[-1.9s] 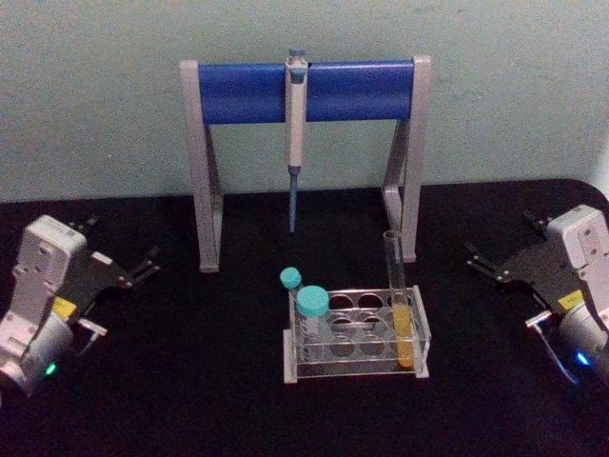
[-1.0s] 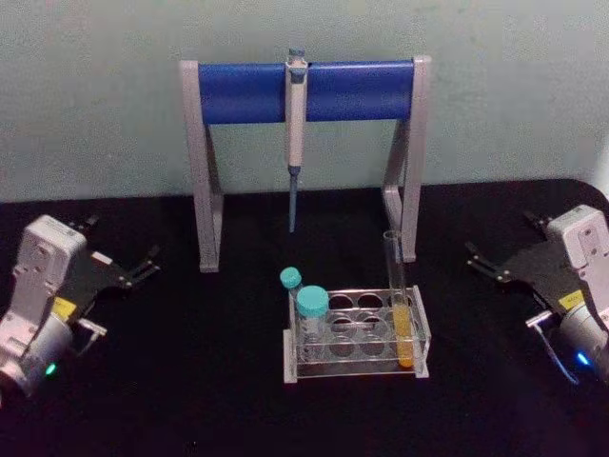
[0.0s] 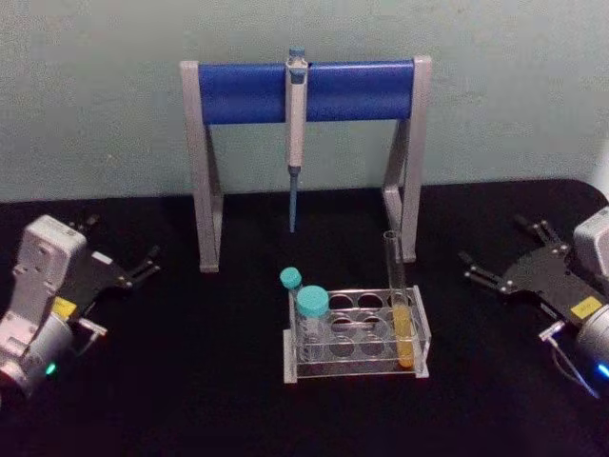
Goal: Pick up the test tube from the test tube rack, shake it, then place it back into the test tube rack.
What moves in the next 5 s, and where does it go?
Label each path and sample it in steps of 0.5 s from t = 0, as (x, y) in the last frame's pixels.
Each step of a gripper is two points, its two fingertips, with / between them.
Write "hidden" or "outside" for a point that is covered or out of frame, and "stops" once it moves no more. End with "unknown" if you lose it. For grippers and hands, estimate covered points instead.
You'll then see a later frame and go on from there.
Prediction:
robot's right gripper: (466, 253)/(519, 218) (432, 283)/(478, 238) (400, 287)/(442, 242) (387, 280)/(426, 239) (383, 280)/(421, 241) (381, 281)/(419, 242) (382, 279)/(418, 243) (390, 270)/(409, 251) (396, 266)/(406, 256) stops

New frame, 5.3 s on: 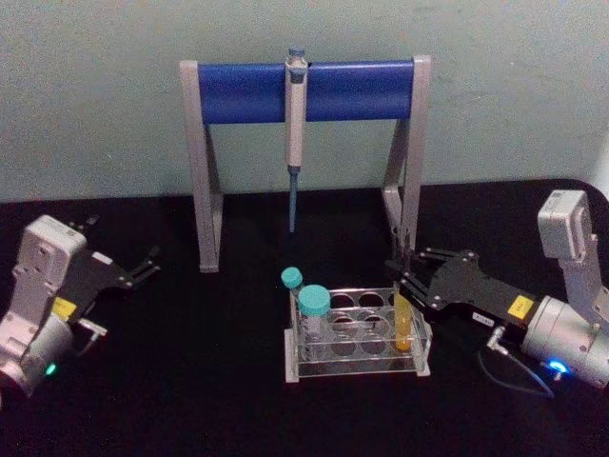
glass test tube with orange liquid: (402, 289) (403, 276) (411, 251) (412, 225) (400, 213) (386, 217) (394, 238) (424, 235) (422, 236) (396, 252) (436, 229)
robot's right gripper: (391, 261)/(400, 251) (393, 252)/(402, 240) (404, 222)/(414, 211) (406, 193)/(417, 184) (397, 183)/(407, 173) (377, 186)/(388, 176) (379, 210)/(388, 199) (431, 211)/(442, 201) (400, 189)/(410, 179) (387, 222)/(395, 210) (429, 202)/(439, 192)

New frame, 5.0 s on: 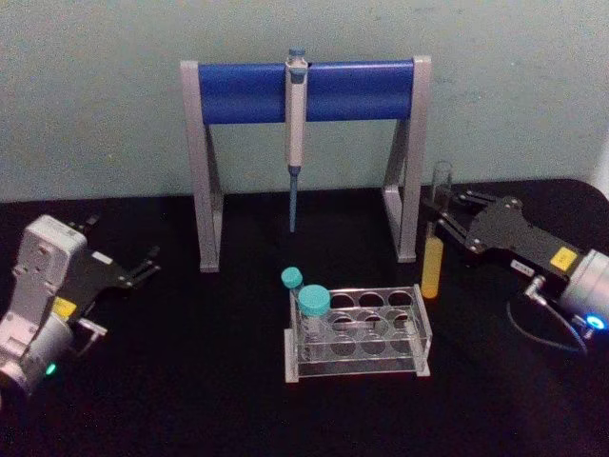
glass test tube with orange liquid: (436, 229) (400, 221) (389, 234) (407, 226) (398, 218) (397, 231) (419, 248) (419, 258) (414, 267) (411, 272) (406, 287)
robot's right gripper: (429, 202)/(439, 192) (392, 185)/(401, 175) (371, 207)/(379, 196) (407, 202)/(417, 192) (388, 182)/(398, 173) (390, 211)/(399, 199) (412, 218)/(421, 207) (412, 230)/(421, 219) (406, 239)/(414, 228) (402, 245)/(410, 235) (396, 257)/(405, 247)

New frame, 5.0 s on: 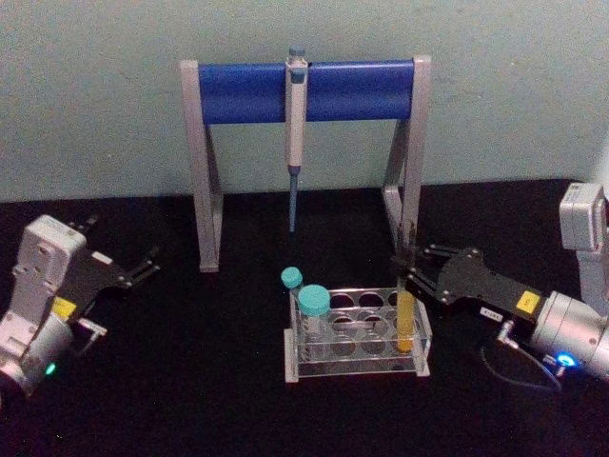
glass test tube with orange liquid: (406, 287) (405, 290) (403, 294) (403, 297) stops
robot's right gripper: (396, 257)/(405, 247) (396, 261)/(404, 251) (393, 267)/(401, 257) (392, 269)/(400, 259) (392, 269)/(400, 259) (392, 270)/(400, 259) (382, 278)/(406, 249) (379, 284)/(411, 245) (385, 260)/(421, 219) (444, 188)/(498, 159) (456, 235)/(510, 224)

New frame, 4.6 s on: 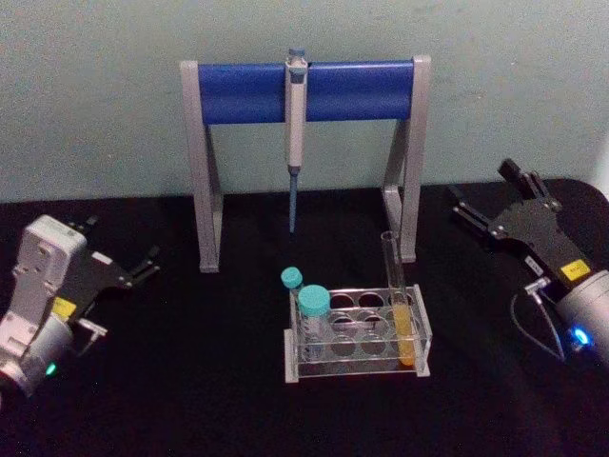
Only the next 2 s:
robot's right gripper: (454, 188)/(510, 165) (452, 243)/(505, 232) (449, 247)/(501, 236) stops

